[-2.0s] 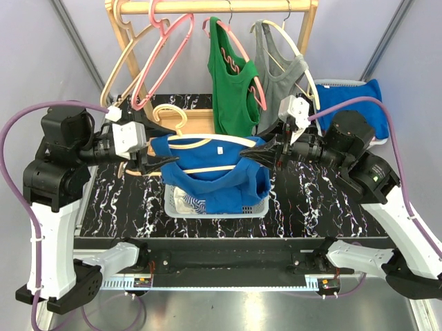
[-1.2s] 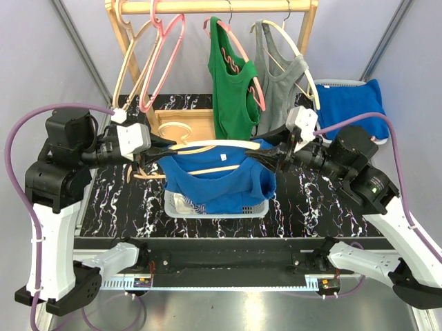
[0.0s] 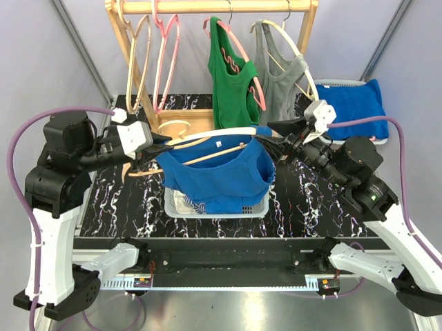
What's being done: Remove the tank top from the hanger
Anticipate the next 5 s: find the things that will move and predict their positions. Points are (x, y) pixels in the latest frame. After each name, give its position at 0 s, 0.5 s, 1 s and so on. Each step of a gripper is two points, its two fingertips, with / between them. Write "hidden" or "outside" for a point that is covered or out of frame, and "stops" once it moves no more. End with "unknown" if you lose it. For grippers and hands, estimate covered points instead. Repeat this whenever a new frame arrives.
blue tank top: (218, 172) (217, 173) (216, 173) (215, 174) (213, 176) (206, 187) (207, 186) (209, 187) (209, 186) (209, 183) (211, 180)
cream wide-shouldered hanger: (195, 147) (195, 148) (194, 148) (194, 150) (195, 154) (192, 152) (196, 154) (202, 161) (204, 157) (210, 153) (224, 149)
robot's left gripper: (173, 142)/(173, 144) (172, 143)/(173, 145) (172, 143)/(173, 146) (172, 143)/(173, 146) (173, 144)/(174, 147) (171, 145)/(172, 147) (180, 143)/(181, 145) (183, 150)/(184, 152) (186, 144)/(186, 147) (186, 128)/(188, 144) (187, 128)/(188, 137)
robot's right gripper: (256, 134)/(267, 122) (246, 129)/(254, 120) (250, 126)/(250, 126) (265, 122)/(265, 122) (274, 143)/(274, 143) (269, 150)/(282, 143) (262, 139)/(275, 121) (239, 160)/(242, 140) (234, 161)/(235, 148) (240, 151)/(240, 147) (250, 152)/(251, 149)

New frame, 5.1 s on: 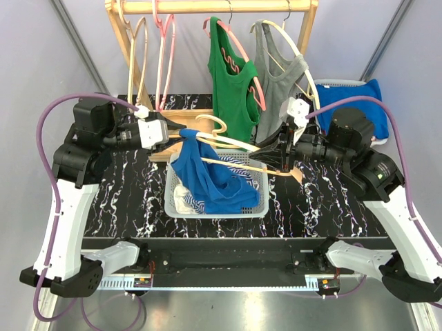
blue tank top: (211, 179) (211, 179) (211, 179) (210, 179) (211, 183) (214, 189) stops
cream wide-shouldered hanger: (225, 149) (224, 149) (227, 149) (240, 149) (263, 142) (270, 119) (260, 108) (242, 89) (210, 74) (207, 66) (205, 58)
robot's left gripper: (187, 128)/(188, 137) (186, 134)/(186, 135) (184, 133)/(184, 133) (169, 124)/(169, 124) (193, 137)/(193, 137) (198, 170)/(199, 171) (194, 169)/(204, 190) (170, 133)/(188, 158) (146, 121)/(171, 148) (143, 122)/(169, 149) (142, 123)/(168, 150)
robot's right gripper: (250, 152)/(251, 149) (248, 152)/(249, 149) (249, 151)/(250, 148) (265, 159)/(266, 155) (293, 154)/(295, 151) (304, 138)/(307, 135) (281, 121)/(284, 119) (257, 93)/(260, 92) (216, 77)/(219, 76) (203, 60)/(206, 59) (204, 54)/(208, 53)

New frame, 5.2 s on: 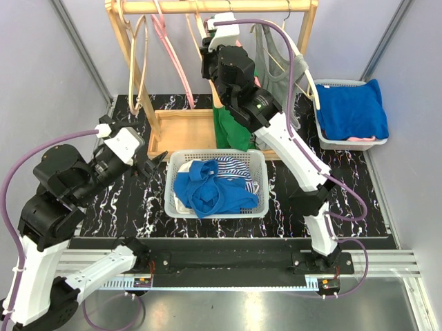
cream wide-shouldered hanger: (204, 54) (199, 55) (193, 55) (191, 56) (186, 58) (192, 58) (189, 58) (186, 58) stops
robot's left gripper: (142, 124)/(168, 150) (142, 124)/(168, 150) (142, 123)/(168, 150) (143, 118)/(169, 145) (150, 101)/(178, 124) (150, 110)/(177, 132) (153, 114)/(180, 137) (155, 115)/(181, 138) (156, 115)/(181, 139) (155, 115)/(180, 139) (152, 115)/(178, 140)
robot's right gripper: (205, 50)/(208, 50) (200, 58)/(203, 57) (190, 61)/(194, 61) (190, 92)/(208, 83) (243, 58)/(267, 48) (226, 69)/(245, 59) (226, 66)/(243, 57) (226, 65)/(239, 58) (243, 63)/(245, 62) (249, 60)/(251, 59) (248, 51)/(250, 50)

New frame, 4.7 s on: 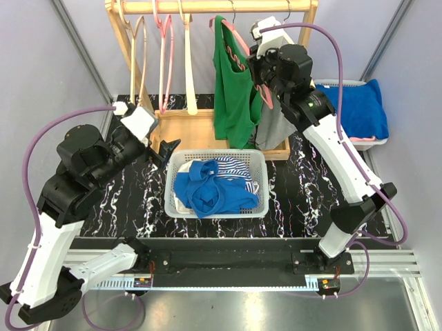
green tank top: (235, 90) (235, 90) (247, 93) (256, 106) (249, 128) (242, 144) (235, 159) (229, 172) (229, 179) (221, 179) (217, 168)
pink hanger with wavy bar: (242, 57) (239, 55) (253, 64) (261, 81) (254, 82) (244, 97) (234, 118) (225, 137) (227, 153) (216, 155) (199, 141)
robot's left gripper: (155, 115)/(180, 139) (151, 115)/(177, 140) (152, 115)/(178, 140) (161, 108)/(184, 137) (152, 105)/(177, 140) (143, 103)/(170, 138) (156, 100)/(180, 137) (189, 121)/(201, 156) (191, 144)/(194, 154) (188, 143)/(189, 144) (175, 126)/(176, 127)
robot's right gripper: (249, 59)/(251, 58) (248, 50)/(250, 49) (272, 61)/(275, 60) (294, 84)/(296, 82) (313, 86)/(316, 83) (269, 96)/(270, 93) (257, 122)/(258, 119) (252, 128)/(253, 125) (253, 132)/(254, 129) (244, 132)/(245, 129) (245, 119)/(254, 102)

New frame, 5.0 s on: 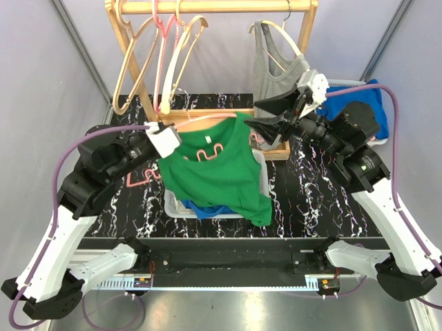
green tank top: (217, 168) (217, 165) (218, 163) (218, 163) (218, 163) (218, 164) (217, 164) (218, 170) (219, 180) (221, 186) (224, 187)
pink hanger with wavy bar: (199, 141) (196, 132) (194, 127) (193, 127) (192, 128) (193, 130) (196, 131) (198, 132) (204, 133) (207, 145) (210, 154)
robot's left gripper: (175, 126)/(176, 127) (171, 119)/(172, 120) (168, 115)/(169, 116) (167, 115)/(168, 117) (167, 117)/(168, 118) (167, 118)/(168, 119) (164, 121)/(165, 122) (166, 122)/(167, 123) (174, 123)/(175, 125) (184, 128)/(184, 129) (193, 141)/(193, 142)
robot's right gripper: (245, 119)/(254, 102) (246, 102)/(259, 91) (237, 102)/(249, 95) (232, 102)/(243, 96) (231, 103)/(240, 99) (232, 101)/(232, 101) (261, 112)/(261, 112) (272, 132)/(272, 132) (254, 144)/(265, 137) (274, 129)/(288, 108) (246, 145)/(248, 127)

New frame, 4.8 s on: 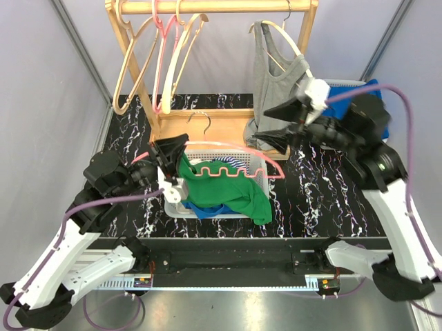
green tank top: (223, 188) (225, 187) (227, 187) (226, 185) (223, 181) (221, 180) (220, 180) (221, 180) (221, 181) (220, 179) (218, 176)
pink hanger with wavy bar: (208, 155) (213, 153) (216, 151) (217, 147) (225, 146) (232, 147) (234, 147) (236, 149) (237, 150) (247, 155) (262, 163)
robot's left gripper: (189, 137)/(189, 139) (195, 139)/(196, 140) (201, 130)/(202, 131) (202, 128)/(202, 129) (194, 113)/(203, 134) (167, 121)/(187, 148) (185, 149)/(198, 170) (191, 144)/(201, 159) (187, 141)/(197, 154) (196, 146)/(196, 146) (178, 132)/(178, 132)
robot's right gripper: (255, 133)/(263, 113) (247, 152)/(247, 132) (242, 155)/(242, 137) (241, 150)/(241, 140) (245, 146)/(245, 146) (252, 145)/(252, 145) (254, 147)/(255, 146) (256, 148)/(256, 148) (257, 150)/(257, 150) (257, 150)/(257, 149) (267, 158)/(267, 157)

